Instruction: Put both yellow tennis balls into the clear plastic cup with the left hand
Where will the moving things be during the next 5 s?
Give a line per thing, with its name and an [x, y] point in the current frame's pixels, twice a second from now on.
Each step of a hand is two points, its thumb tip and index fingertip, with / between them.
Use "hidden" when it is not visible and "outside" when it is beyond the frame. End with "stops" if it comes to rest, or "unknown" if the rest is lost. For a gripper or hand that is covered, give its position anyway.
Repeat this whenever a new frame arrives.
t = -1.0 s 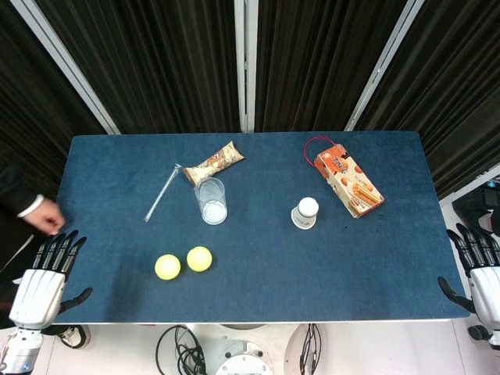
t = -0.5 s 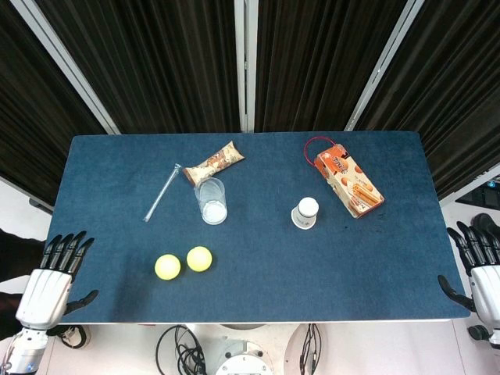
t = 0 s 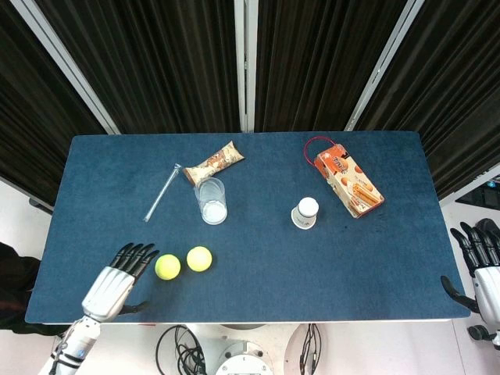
yellow tennis ball: [167, 267] [167, 267] [167, 267] [166, 266] [172, 237] [202, 193] [206, 188] [206, 196] [212, 210] stops
left robot hand: [148, 303]/[159, 252] [167, 293]/[179, 245] [170, 284]/[178, 248] [170, 280]/[174, 253] [177, 254]/[181, 223] [208, 210]/[211, 178] [212, 204]/[216, 172] [206, 205]/[212, 162] [199, 223]/[206, 174] [181, 268]/[191, 231] [194, 277]/[212, 244]
right robot hand: [442, 277]/[451, 229] [452, 278]/[463, 230] [449, 278]/[459, 230] [451, 277]/[461, 229] [453, 277]/[464, 228] [456, 277]/[469, 229] [458, 278]/[473, 230] [459, 278]/[475, 229] [458, 277]/[473, 229] [453, 277]/[466, 229] [457, 279]/[471, 230]

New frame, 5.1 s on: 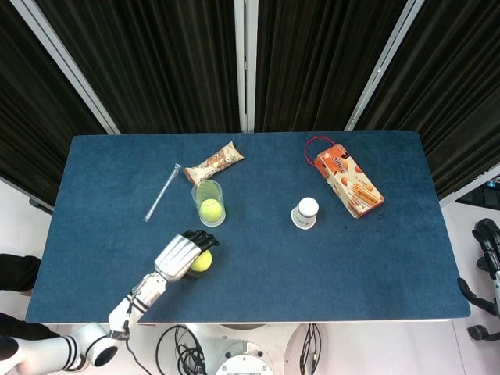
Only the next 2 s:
yellow tennis ball: [199, 259] [198, 262] [190, 230] [204, 188] [208, 191]
left robot hand: [198, 277]/[218, 244] [195, 274]/[209, 249] [193, 245]/[200, 215] [209, 204]/[212, 172] [212, 206]/[220, 171]

